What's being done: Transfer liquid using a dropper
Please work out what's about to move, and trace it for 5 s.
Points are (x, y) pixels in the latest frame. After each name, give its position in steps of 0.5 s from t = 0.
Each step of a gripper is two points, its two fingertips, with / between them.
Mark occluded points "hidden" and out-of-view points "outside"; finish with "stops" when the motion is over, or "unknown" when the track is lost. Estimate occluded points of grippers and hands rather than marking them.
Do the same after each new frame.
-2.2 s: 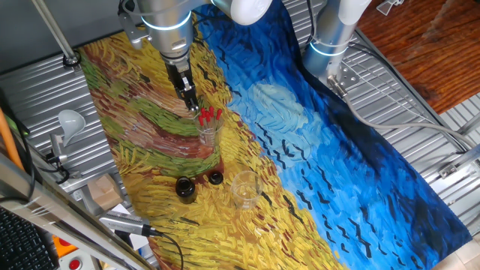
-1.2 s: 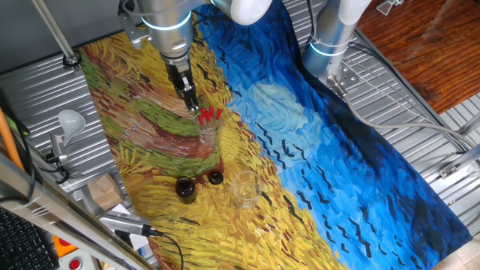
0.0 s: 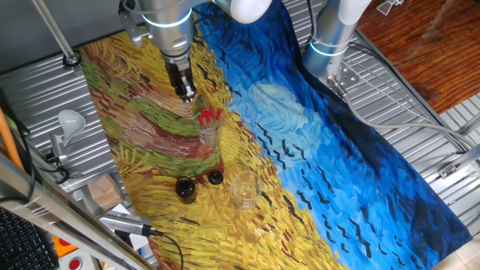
gripper: (188, 105)/(182, 95) (185, 100)/(185, 100) (185, 100)/(185, 100) (187, 100)/(187, 100) (188, 100)/(188, 100) (188, 100)/(188, 100) (204, 99)/(204, 99) (213, 100)/(213, 100) (212, 101)/(212, 101) (214, 106)/(213, 105) (218, 110)/(213, 107)

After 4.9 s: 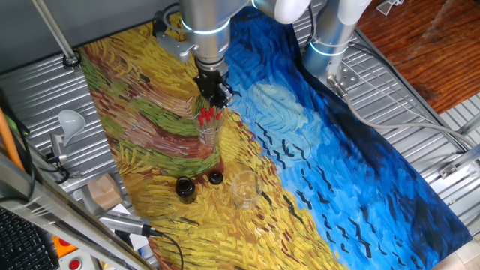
glass dropper with red bulb: (215, 124) (215, 124) (215, 124) (215, 124) (215, 124) (215, 124) (215, 124) (213, 120) (211, 114) (208, 106) (206, 104)
gripper: (218, 109)/(213, 106) (219, 113)/(211, 108) (222, 114)/(212, 107) (223, 112)/(217, 108) (223, 112)/(218, 109) (222, 114)/(217, 111) (221, 113)/(218, 111) (217, 111)/(216, 110) (213, 98)/(213, 98) (209, 88)/(208, 88) (207, 88)/(206, 88)

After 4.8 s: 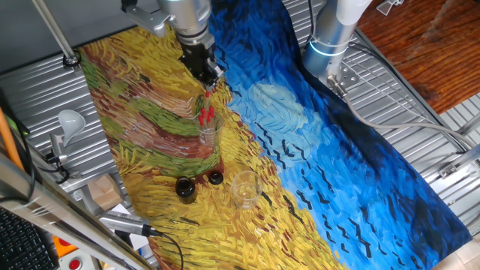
glass dropper with red bulb: (206, 103) (205, 104) (205, 104) (205, 104) (205, 104) (205, 104) (205, 104) (193, 112) (191, 127) (190, 132) (188, 136)
gripper: (208, 87)/(208, 86) (207, 88)/(206, 88) (207, 88)/(206, 88) (207, 88)/(206, 88) (207, 88)/(206, 88) (207, 88)/(207, 87) (208, 88)/(207, 87) (195, 95)/(194, 95) (193, 111)/(192, 110) stops

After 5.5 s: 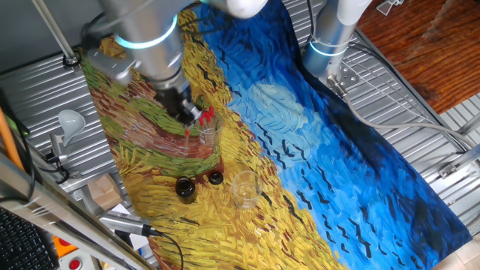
glass dropper with red bulb: (187, 140) (185, 145) (184, 150) (180, 156) (180, 161) (184, 162) (184, 164) (185, 167) (185, 169) (186, 172) (186, 173)
gripper: (188, 125)/(188, 124) (184, 133)/(184, 132) (184, 133)/(183, 133) (180, 145)/(179, 145) (182, 146)/(181, 145) (184, 147)/(184, 147) (185, 149)/(184, 149) (185, 153)/(185, 152) (186, 157)/(186, 156) stops

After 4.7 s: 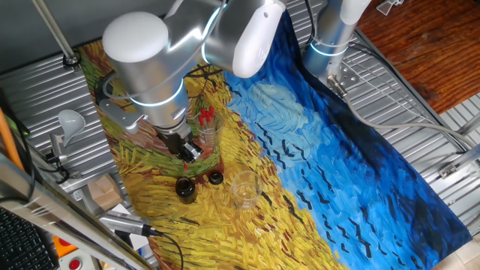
gripper: (187, 160)/(186, 160) (187, 159)/(187, 159) (187, 160)/(187, 160) (187, 160)/(187, 160) (185, 162)/(185, 162) (185, 166)/(185, 165) (184, 168)/(184, 167) (184, 169)/(184, 169) (184, 170)/(184, 169) (185, 170)/(183, 169) (191, 172)/(177, 163)

